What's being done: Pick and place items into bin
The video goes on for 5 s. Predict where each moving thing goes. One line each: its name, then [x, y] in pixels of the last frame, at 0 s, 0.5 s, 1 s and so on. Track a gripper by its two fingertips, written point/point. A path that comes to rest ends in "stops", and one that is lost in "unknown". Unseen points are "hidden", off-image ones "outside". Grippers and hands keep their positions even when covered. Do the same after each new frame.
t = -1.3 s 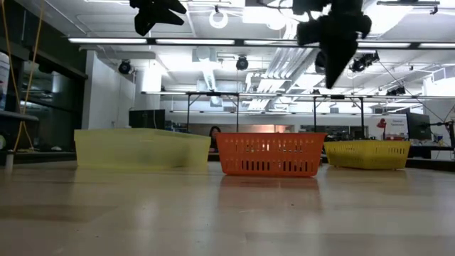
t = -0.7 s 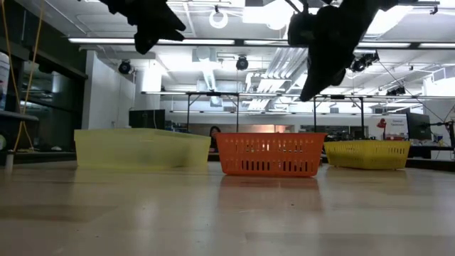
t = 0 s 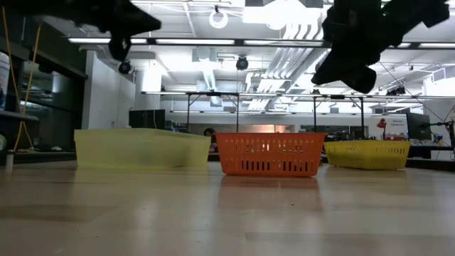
robot's left gripper: [162, 26]/[162, 26] [132, 27]/[132, 27] [125, 54]/[125, 54] [123, 60]/[123, 60] [122, 75]/[122, 75] [122, 75]/[122, 75] [122, 75]/[122, 75] [122, 75]/[122, 75] [122, 75]/[122, 75] [121, 75]/[121, 75] [116, 54]/[116, 54]
robot's right gripper: [312, 82]/[312, 82] [312, 82]/[312, 82] [313, 81]/[313, 81] [322, 89]/[322, 89] [330, 84]/[330, 84] [339, 65]/[339, 65] [351, 76]/[351, 76] [366, 59]/[366, 59] stops

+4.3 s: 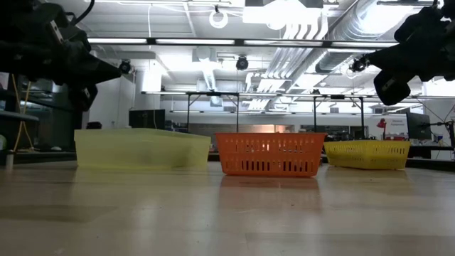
robot's left gripper: [122, 75]/[122, 75] [121, 74]/[121, 74] [112, 51]/[112, 51] stops

